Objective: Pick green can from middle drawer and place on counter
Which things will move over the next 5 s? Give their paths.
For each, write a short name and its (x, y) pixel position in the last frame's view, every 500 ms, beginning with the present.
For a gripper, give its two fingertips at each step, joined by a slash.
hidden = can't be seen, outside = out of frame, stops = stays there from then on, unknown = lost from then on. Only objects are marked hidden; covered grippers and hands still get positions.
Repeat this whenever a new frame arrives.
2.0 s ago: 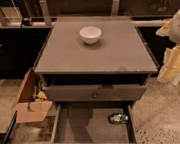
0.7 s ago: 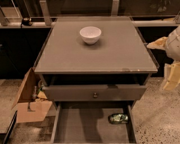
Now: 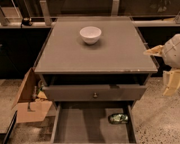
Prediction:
robot gripper: (143, 53)/(163, 95) (146, 60)/(159, 104) (148, 67)/(155, 114) (144, 76)/(150, 120) (142, 80)/(148, 123) (139, 82)/(146, 125) (135, 87)/(141, 129) (135, 94)/(137, 132) (135, 98)/(135, 134) (134, 101)/(132, 136) (133, 103)/(129, 137)

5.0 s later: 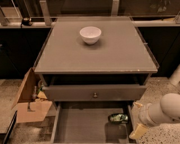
robot gripper: (133, 103)/(129, 137) (129, 105)/(126, 138) (127, 106)/(125, 138) (127, 106)/(124, 137) (126, 106)/(123, 136) (123, 105)/(121, 134) (121, 105)/(120, 134) (121, 106)/(118, 133) (120, 106)/(117, 132) (119, 107)/(115, 132) (118, 108)/(114, 132)

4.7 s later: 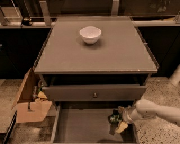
green can: (119, 119) (119, 118) (117, 119) (116, 120) (116, 121) (116, 121) (116, 121) (118, 119) (120, 118) (121, 114) (122, 114)
robot gripper: (118, 107)/(115, 132) (117, 108)/(114, 132) (116, 111)/(113, 129) (115, 114)/(113, 126) (115, 114)/(113, 126) (115, 114)/(113, 126) (116, 114)/(113, 126) (118, 113)/(114, 126) (120, 111)/(115, 124) (121, 108)/(115, 121) (122, 107)/(116, 121)

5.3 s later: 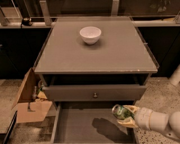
green can: (123, 114) (125, 109) (125, 105) (123, 98) (121, 89) (121, 81) (123, 74) (121, 60) (119, 54) (117, 51) (114, 48)
robot gripper: (123, 106)/(117, 121) (123, 100)/(118, 117) (123, 95)/(117, 112) (122, 89)/(115, 106) (120, 79)/(113, 96) (120, 70)/(112, 88) (121, 63)/(113, 82) (120, 50)/(113, 71) (119, 44)/(112, 64) (117, 41)/(110, 61) (114, 39)/(107, 57)

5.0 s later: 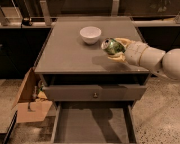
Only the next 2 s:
green can: (114, 48) (113, 45) (111, 46) (110, 49) (108, 52)
robot gripper: (114, 39)/(107, 57) (113, 37)/(106, 54) (115, 33)/(105, 55) (118, 28)/(105, 59) (122, 24)/(104, 62)

